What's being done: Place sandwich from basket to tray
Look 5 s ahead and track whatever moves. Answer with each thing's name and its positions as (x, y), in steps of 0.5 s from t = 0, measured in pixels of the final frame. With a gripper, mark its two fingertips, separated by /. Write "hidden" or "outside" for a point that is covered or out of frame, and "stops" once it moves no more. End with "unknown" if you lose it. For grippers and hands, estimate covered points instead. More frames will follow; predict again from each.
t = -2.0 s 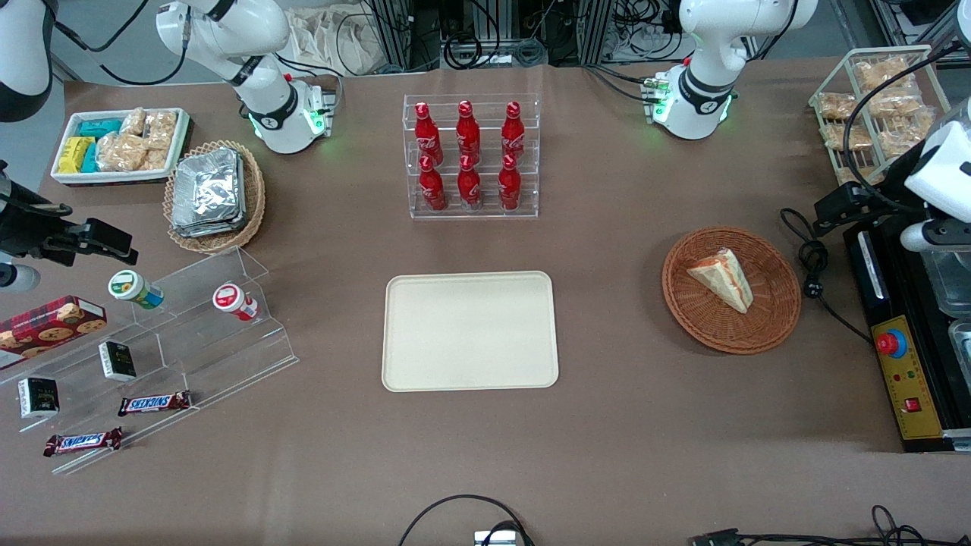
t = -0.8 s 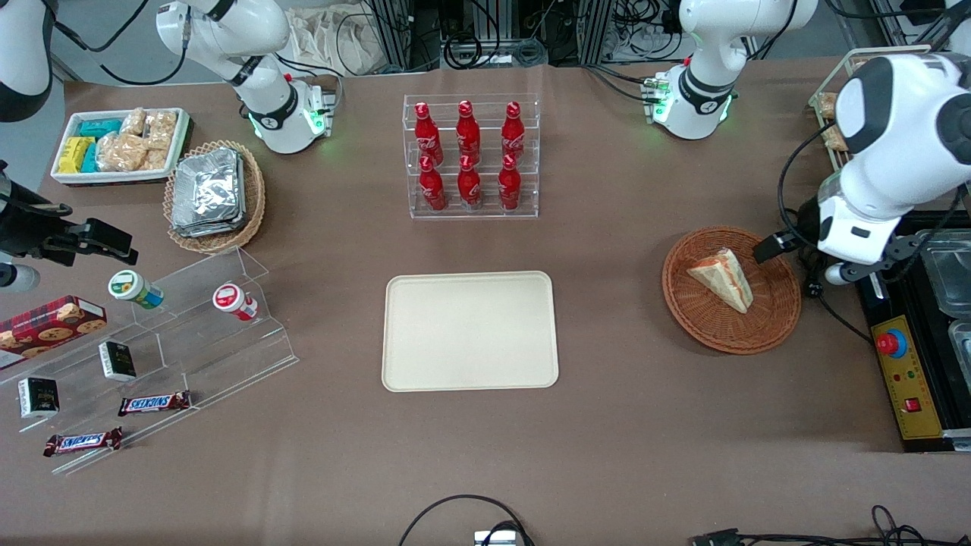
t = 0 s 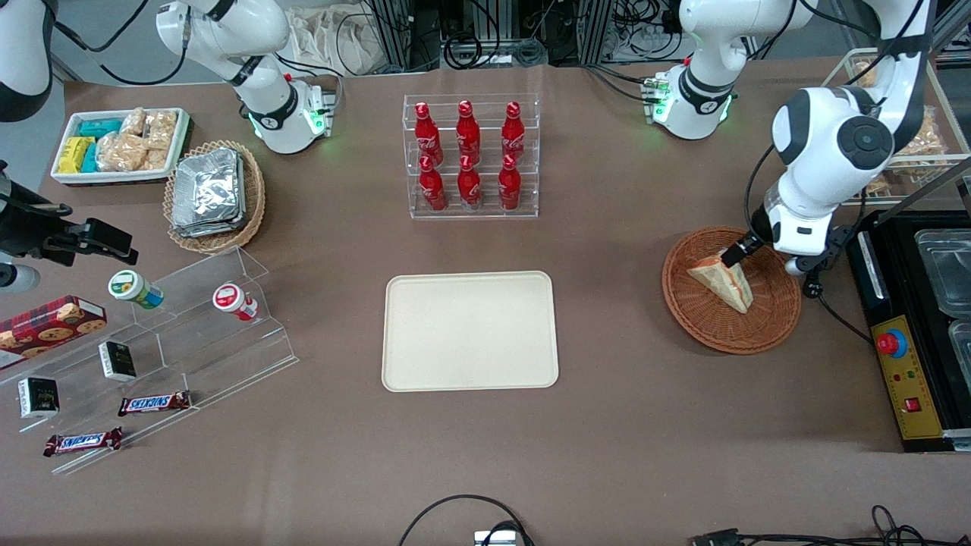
wrapped triangular sandwich: (724, 279) (724, 279) (724, 279) (724, 279) (722, 280) (713, 273) (703, 272) (679, 276) (640, 283) (597, 293) (572, 304)
gripper: (728, 263)/(759, 239) (720, 265)/(748, 242) (714, 273)/(741, 250) (713, 274)/(728, 261) (715, 272)/(721, 266) (707, 260)/(715, 255) (701, 255)/(710, 252) (675, 252)/(686, 251) (634, 256)/(645, 256) (593, 263)/(603, 264) (567, 278)/(577, 278)

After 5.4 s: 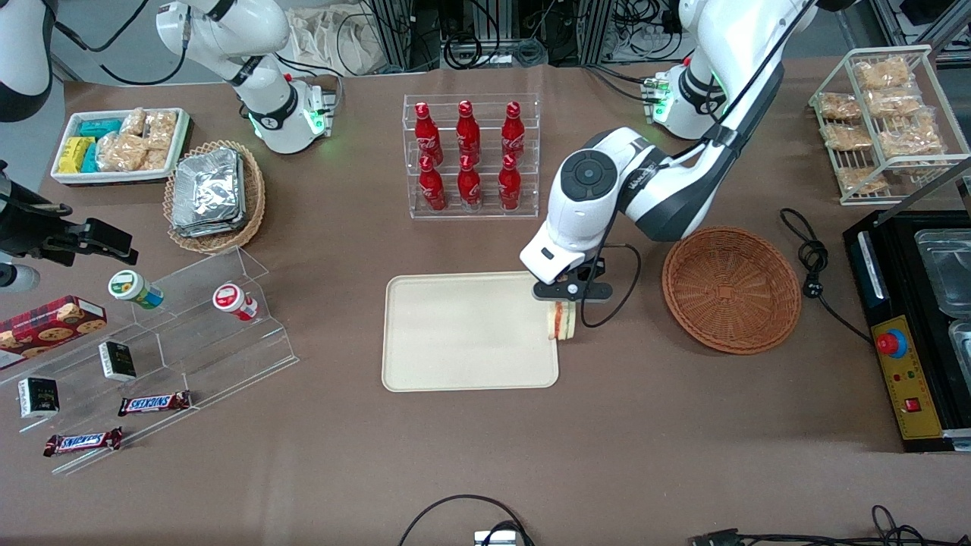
wrapped triangular sandwich: (561, 312) (536, 314) (526, 315) stops
gripper: (556, 284)/(567, 285) (531, 286)/(541, 286) (524, 293)/(534, 293) (520, 299)/(529, 299) (515, 299)/(535, 300) (505, 305)/(539, 306) (522, 326)/(559, 323) (561, 337)/(601, 326) (630, 344)/(671, 325) (686, 340)/(729, 319) (760, 318)/(808, 301)

